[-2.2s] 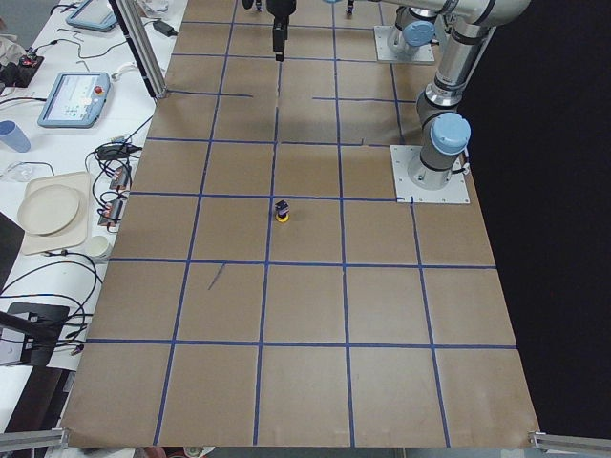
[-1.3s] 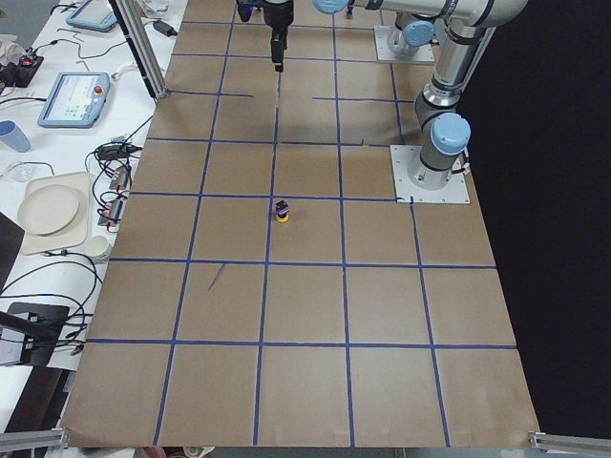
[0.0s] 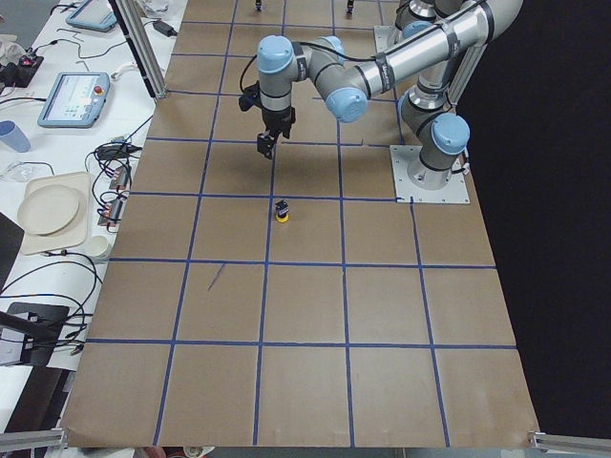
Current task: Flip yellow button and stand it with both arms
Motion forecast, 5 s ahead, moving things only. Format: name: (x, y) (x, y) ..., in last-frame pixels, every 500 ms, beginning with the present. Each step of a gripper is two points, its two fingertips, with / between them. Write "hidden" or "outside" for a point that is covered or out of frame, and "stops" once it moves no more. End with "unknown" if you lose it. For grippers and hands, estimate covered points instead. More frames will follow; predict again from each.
robot's left gripper: (270, 158)/(286, 139) (269, 196)/(288, 179) (274, 215)/(293, 196) (277, 216)/(296, 198) (278, 217)/(296, 199) (273, 213)/(292, 197) (270, 213)/(289, 198) (270, 214)/(289, 199) (271, 216)/(291, 202) (272, 216)/(292, 203) (275, 215)/(289, 206)

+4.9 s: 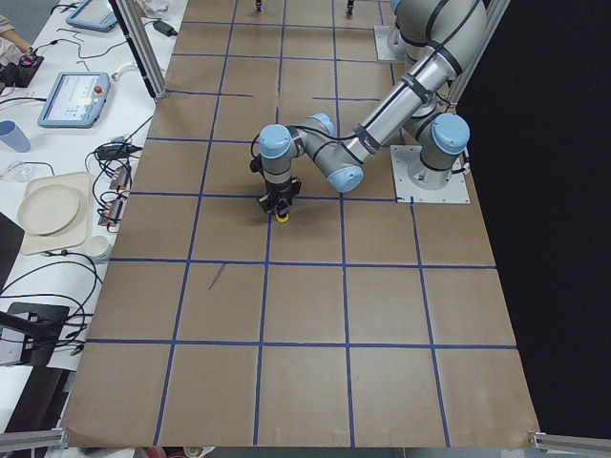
yellow push button with black body: (282, 211) (282, 209) (284, 198) hidden hidden hidden hidden hidden hidden hidden hidden
robot's left gripper: (273, 216)/(291, 205) (277, 212)/(287, 206) (282, 186)/(292, 179) (284, 130)/(293, 123) (287, 64)/(294, 54) (300, 17)/(306, 5) outside stops

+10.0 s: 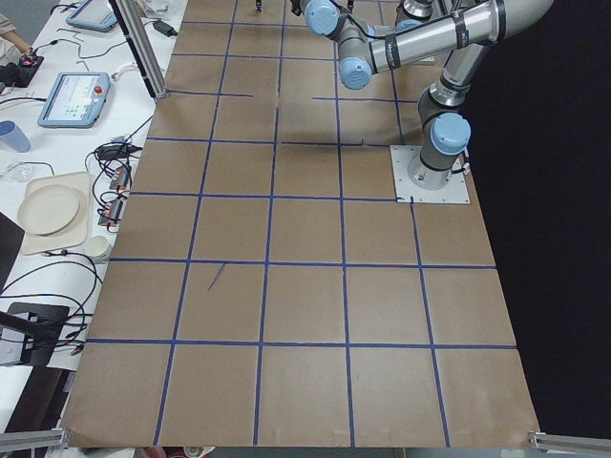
robot's left gripper: outside outside outside outside outside outside outside outside outside (283, 5)/outside (275, 29)/outside

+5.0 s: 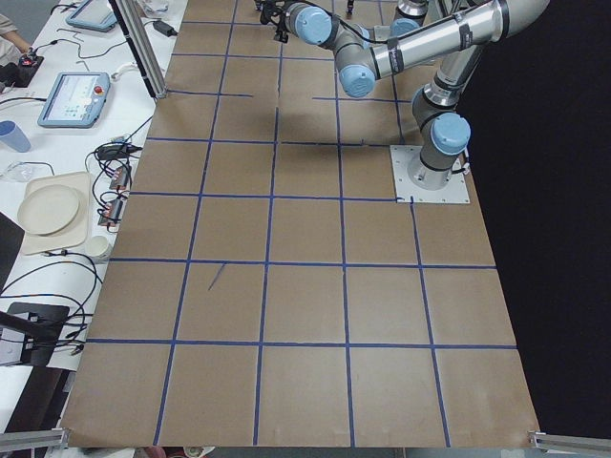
robot's left gripper: (275, 29)/outside (271, 43)/(274, 12) (277, 46)/(280, 20) (283, 55)/(286, 33) (291, 62)/(293, 44) (293, 65)/(296, 46) (292, 65)/(295, 46) (292, 66)/(294, 47) (289, 66)/(292, 48) stops
robot's right gripper: outside outside outside outside outside outside outside outside outside (290, 3)/outside (290, 5)/(284, 1)

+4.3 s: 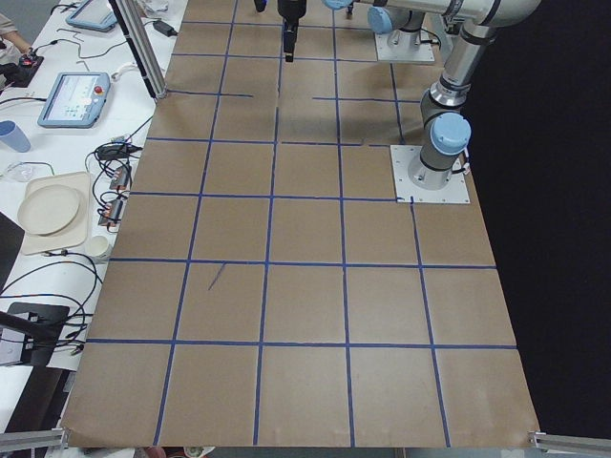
robot's right gripper: (290, 1)/outside (290, 4)/outside (290, 5)/(284, 1) (290, 6)/(284, 1) (292, 6)/outside (293, 2)/outside outside outside outside outside outside

